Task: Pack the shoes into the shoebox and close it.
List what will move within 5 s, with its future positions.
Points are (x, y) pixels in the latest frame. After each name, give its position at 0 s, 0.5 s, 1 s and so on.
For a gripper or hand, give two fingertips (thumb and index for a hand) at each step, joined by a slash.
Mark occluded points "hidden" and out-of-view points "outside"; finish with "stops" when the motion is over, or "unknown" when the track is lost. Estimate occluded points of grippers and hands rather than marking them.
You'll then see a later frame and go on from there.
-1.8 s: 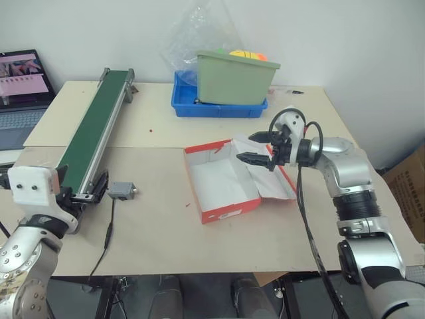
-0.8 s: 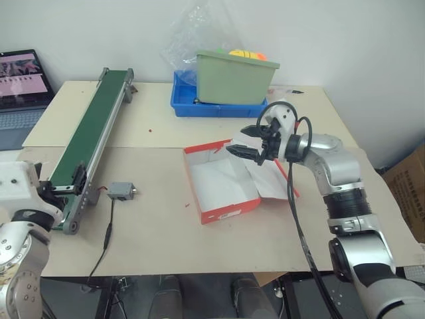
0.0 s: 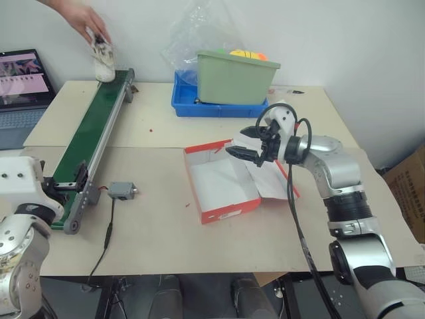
white sneaker with brown markings: (104, 61) (107, 81) (98, 99) (88, 119) (75, 143) (63, 163) (91, 125) (156, 88) (198, 75) (216, 69) (209, 64)
left gripper: (44, 160)/(85, 160) (47, 159)/(88, 161) (38, 165)/(75, 162) (39, 161)/(74, 158) (44, 161)/(77, 158) (48, 168)/(69, 168) (78, 134)/(95, 132) (143, 103)/(158, 98) (180, 97)/(195, 92) (196, 94)/(211, 88) (195, 87)/(210, 80)
right gripper: (225, 149)/(240, 132) (224, 149)/(238, 131) (207, 155)/(219, 135) (200, 157)/(211, 137) (202, 157)/(213, 136) (206, 155)/(217, 135) (207, 139)/(221, 125) (211, 99)/(220, 96) (210, 92)/(218, 91) stops
human hand: (92, 44)/(104, 41) (82, 48)/(93, 39) outside outside outside outside outside outside outside outside outside

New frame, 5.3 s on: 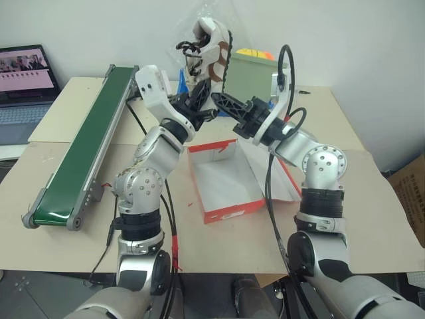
white sneaker with brown markings: (210, 61) (215, 86) (223, 118) (238, 153) (245, 165) (246, 174) (245, 182) stops
white sneaker with brown markings: hidden hidden hidden hidden hidden hidden hidden hidden hidden (109, 66) (104, 83)
red shoebox with hinged lid: (236, 178) (236, 178) (237, 178) (241, 175) (249, 175) (249, 179) stops
left gripper: (195, 85)/(211, 78) (181, 100)/(196, 96) (164, 120)/(179, 118) (164, 130)/(179, 129) (157, 132)/(172, 129) (161, 136)/(177, 133) (155, 135)/(171, 133) (108, 139)/(129, 138) (38, 160)/(69, 157) (7, 179)/(48, 171) (19, 170)/(59, 165)
right gripper: (211, 94)/(220, 95) (221, 112)/(227, 109) (233, 134)/(236, 127) (249, 164)/(249, 154) (254, 175)/(255, 164) (252, 181)/(256, 169) (237, 161)/(251, 149) (217, 134)/(235, 120) (201, 147)/(211, 125) (185, 156)/(194, 133) (187, 156)/(197, 134)

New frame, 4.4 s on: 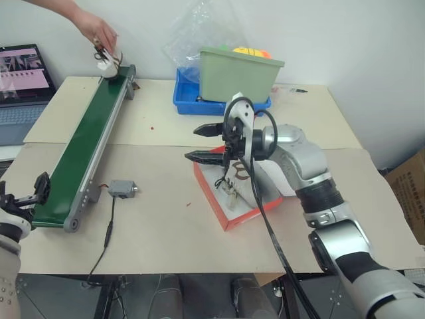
white sneaker with brown markings: (110, 62) (105, 79) (100, 96) (90, 119) (79, 142) (74, 158) (113, 134) (177, 101) (198, 104) (204, 110) (218, 133)
left gripper: (5, 181)/(46, 172) (17, 172)/(57, 166) (29, 163)/(68, 160) (39, 165)/(76, 163) (44, 169)/(81, 165) (53, 171)/(84, 167) (94, 148)/(116, 144) (159, 117)/(178, 115) (180, 122)/(198, 120) (167, 130)/(190, 128) (144, 145)/(172, 142)
right gripper: (185, 156)/(193, 132) (186, 156)/(196, 134) (188, 156)/(199, 135) (189, 155)/(201, 133) (191, 153)/(203, 131) (193, 151)/(205, 129) (197, 128)/(205, 117) (202, 94)/(204, 99) (203, 92)/(207, 96) (210, 101)/(214, 101) (222, 124)/(225, 120)

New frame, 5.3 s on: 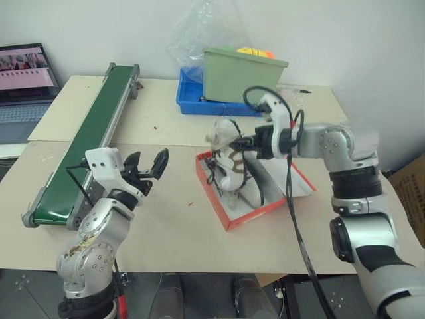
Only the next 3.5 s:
white sneaker with brown markings: (243, 182) (242, 182) (241, 182) (240, 182) (240, 182) (238, 182) (236, 181) (234, 181)
white sneaker with brown markings: (228, 155) (226, 169) (224, 184) (224, 189) (224, 189) (222, 189) (221, 189) (219, 189)
red shoebox with hinged lid: (248, 181) (247, 183) (246, 184) (246, 184) (246, 184) (242, 182) (238, 178) (234, 174)
left gripper: (139, 152)/(167, 148) (131, 154)/(160, 149) (122, 157)/(153, 150) (135, 152)/(165, 152) (164, 149)/(186, 164) (178, 149)/(197, 171) (181, 154)/(199, 177) (184, 159)/(201, 182)
right gripper: (230, 145)/(232, 140) (223, 157)/(229, 148) (217, 170)/(226, 156) (233, 178)/(242, 166) (277, 196)/(284, 190) (292, 206)/(299, 205) (285, 186)/(290, 186) (277, 166)/(281, 168)

